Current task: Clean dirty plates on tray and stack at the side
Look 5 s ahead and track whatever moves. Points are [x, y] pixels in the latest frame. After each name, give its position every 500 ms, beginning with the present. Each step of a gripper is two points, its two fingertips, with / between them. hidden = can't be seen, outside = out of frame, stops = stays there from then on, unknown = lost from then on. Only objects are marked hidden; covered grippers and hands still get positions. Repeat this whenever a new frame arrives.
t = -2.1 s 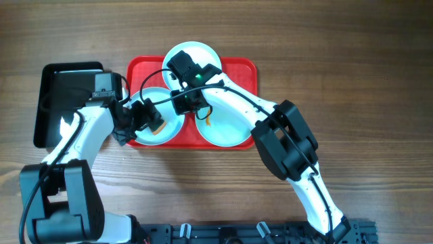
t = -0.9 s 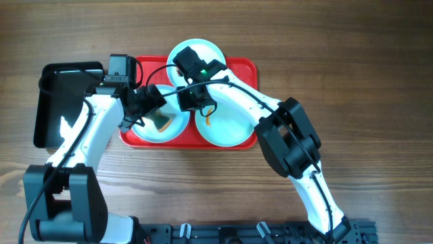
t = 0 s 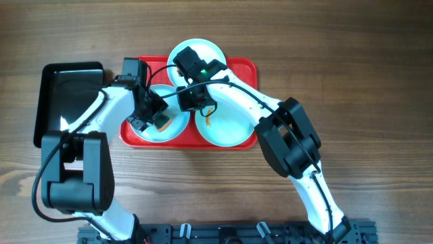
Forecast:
orange and green sponge: [161, 121] [161, 121] [161, 121] [161, 120] [162, 120] [165, 117] [165, 117] [166, 118] [166, 120] [154, 121] [148, 123]
robot's left gripper: [148, 123]/[162, 110] [151, 123]/[160, 113] [151, 124]/[161, 114] [154, 121]/[161, 113] [157, 117]/[158, 117] [163, 112]/[163, 112] [163, 112]/[163, 112] [164, 107]/[164, 107] [166, 114]/[166, 114] [148, 117]/[148, 117] [134, 122]/[134, 122]

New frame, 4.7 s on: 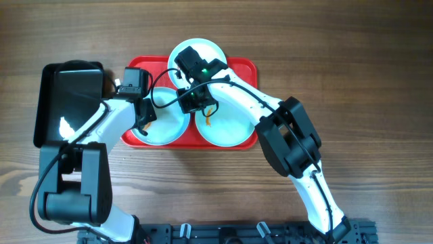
orange and green sponge: [147, 121] [149, 124] [152, 127] [151, 128] [136, 122] [112, 117] [121, 118] [130, 118] [132, 116] [107, 105] [82, 95]
robot's left gripper: [137, 118]/[137, 118] [142, 115]/[142, 115] [158, 118]/[158, 118] [135, 127]/[135, 127] [129, 116]/[129, 116] [105, 102]/[105, 102] [156, 114]/[156, 114] [155, 119]/[155, 119] [128, 112]/[128, 112] [106, 95]/[107, 95] [80, 96]/[80, 96]

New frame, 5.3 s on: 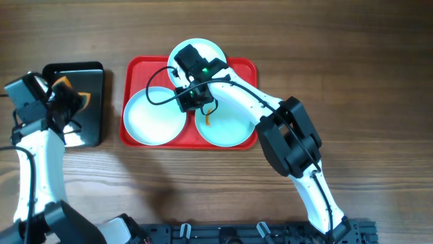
light blue plate: [155, 116] [153, 106] [161, 83] [165, 75] [161, 79] [161, 77] [176, 72] [214, 63] [253, 53] [277, 54] [291, 63]
orange and green sponge: [66, 89] [71, 102] [67, 108] stops
robot's left gripper: [73, 96]/[73, 96] [77, 109]/[77, 109] [69, 114]/[69, 114] stops
robot's right gripper: [183, 106]/[183, 106] [182, 102]/[182, 102] [194, 60]/[194, 60] [194, 53]/[194, 52] [173, 57]/[174, 57] [163, 54]/[163, 54] [165, 57]/[165, 57] [187, 67]/[188, 67] [270, 53]/[271, 53] [332, 73]/[333, 73] [303, 66]/[323, 83]

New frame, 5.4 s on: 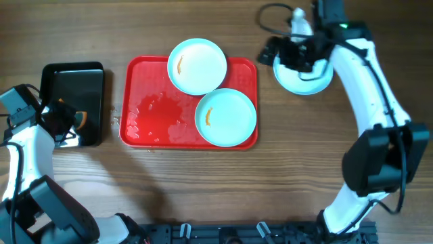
light blue plate: [197, 66] [197, 66] [197, 66] [197, 66] [185, 72] [163, 93] [151, 114] [162, 108] [164, 107] stops
orange and green sponge: [66, 111] [66, 111] [66, 111] [66, 111] [66, 111] [71, 106] [99, 96] [141, 98] [162, 107] [170, 109] [162, 114]
robot's left gripper: [70, 116]/[70, 116] [70, 116]/[70, 116] [70, 116]/[70, 116] [70, 116]/[70, 116] [70, 116]/[70, 116] [73, 114]/[73, 114] [105, 98]/[105, 98] [137, 101]/[137, 101] [159, 109]/[159, 109] [166, 109]/[166, 109] [156, 113]/[156, 113]
robot's right gripper: [256, 58]/[283, 63] [224, 74]/[253, 70] [221, 53]/[242, 55] [215, 69]/[229, 71] [215, 69]/[215, 69] [188, 87]/[188, 87] [182, 108]/[183, 108] [193, 100]/[193, 100] stops

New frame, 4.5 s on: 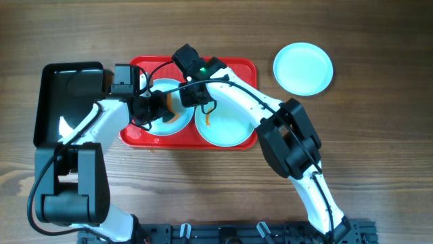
orange and green sponge: [170, 109] [162, 114] [157, 114] [164, 110] [154, 111] [144, 109] [160, 102] [158, 104] [145, 107] [144, 114] [153, 123]
robot's left gripper: [166, 109]/[166, 109] [156, 113]/[156, 113] [153, 109]/[153, 109] [161, 105]/[161, 105] [145, 110]/[145, 110] [128, 109]/[128, 109] [159, 99]/[159, 99] [146, 104]/[146, 104] [119, 103]/[119, 103] [140, 113]/[140, 113] [147, 118]/[148, 118]
robot's right gripper: [193, 100]/[194, 100] [193, 99]/[193, 99] [193, 99]/[193, 99] [193, 99]/[193, 99] [192, 99]/[193, 99] [189, 100]/[189, 100] [193, 97]/[193, 97] [193, 97]/[193, 97] [190, 99]/[191, 99] [193, 84]/[193, 84] [200, 44]/[218, 38]

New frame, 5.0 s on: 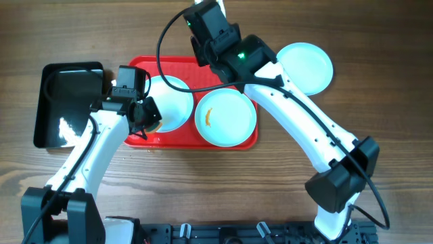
light blue plate: [164, 104] [164, 104] [163, 104] [160, 105] [167, 90] [197, 60] [207, 44] [210, 51] [241, 59] [299, 67] [303, 68]
robot's left gripper: [147, 118]/[147, 118] [147, 118]/[148, 118] [148, 118]/[148, 118] [148, 117]/[148, 117] [148, 117]/[148, 117] [148, 116]/[148, 116] [148, 113]/[148, 113] [148, 113]/[148, 113] [148, 113]/[148, 113] [148, 113]/[148, 113] [148, 108]/[148, 108]
robot's right gripper: [204, 40]/[218, 36] [190, 63]/[210, 60] [181, 85]/[193, 82] [182, 92]/[187, 91] [190, 85]/[190, 84] [223, 34]/[223, 34] [223, 29]/[223, 29] [228, 42]/[229, 42] [293, 49]/[293, 49] [327, 72]/[337, 78] [259, 76]/[282, 81]

